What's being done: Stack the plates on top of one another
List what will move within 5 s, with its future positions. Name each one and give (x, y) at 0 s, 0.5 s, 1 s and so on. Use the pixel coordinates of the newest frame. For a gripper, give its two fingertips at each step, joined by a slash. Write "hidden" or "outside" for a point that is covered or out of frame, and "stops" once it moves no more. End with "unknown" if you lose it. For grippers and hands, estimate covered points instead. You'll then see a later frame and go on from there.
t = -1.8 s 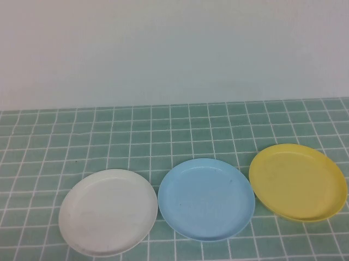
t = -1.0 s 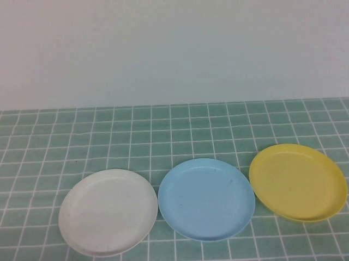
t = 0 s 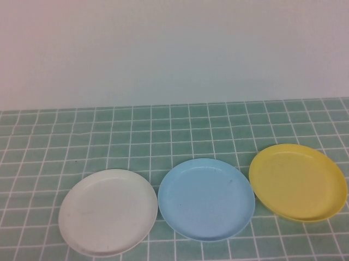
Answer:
white plate: (108, 213) (108, 213) (108, 213) (108, 213) (108, 213) (108, 213) (110, 212) (125, 204) (159, 186) (192, 169) (212, 167)
blue plate: (206, 200) (206, 200) (206, 200) (206, 200) (206, 200) (206, 200) (208, 199) (210, 199) (212, 199) (214, 199) (215, 198)
yellow plate: (298, 183) (298, 183) (298, 183) (298, 183) (298, 183) (298, 183) (300, 182) (302, 182) (304, 182) (306, 181) (307, 181)
robot's left gripper: outside outside outside outside (26, 207)/(29, 205) (39, 220)/(54, 205) (63, 223)/(75, 215) (73, 230)/(73, 230) (72, 171)/(72, 171) (139, 148)/(140, 148) (165, 173)/(165, 173)

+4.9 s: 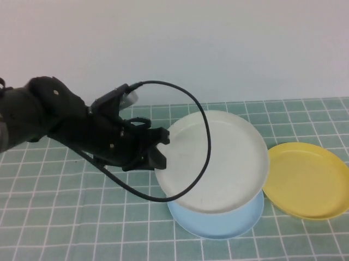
white plate: (212, 162) (212, 181) (213, 195) (216, 197) stops
robot's left gripper: (164, 165)/(164, 165) (168, 183)/(169, 183) (164, 179)/(179, 173) (181, 127)/(182, 127) (173, 61)/(173, 61) (83, 35)/(83, 35) outside outside outside stops

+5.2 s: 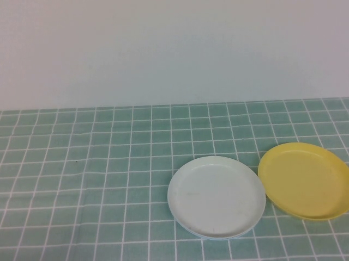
yellow plate: (307, 181) (307, 181) (307, 181) (307, 181) (307, 181) (307, 181) (309, 185) (296, 120) (262, 152) (228, 184) (214, 196)
robot's right gripper: outside outside outside outside outside outside outside (341, 122)/(342, 122) (272, 135)/(272, 135) (252, 176)/(253, 176) (247, 187)/(257, 186)

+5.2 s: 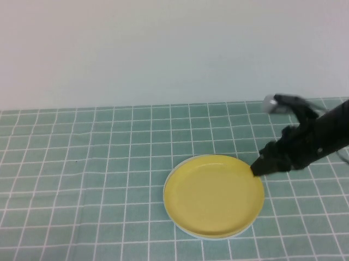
robot's right gripper: (251, 174)/(259, 173) (346, 92)/(347, 92) outside outside outside outside stops

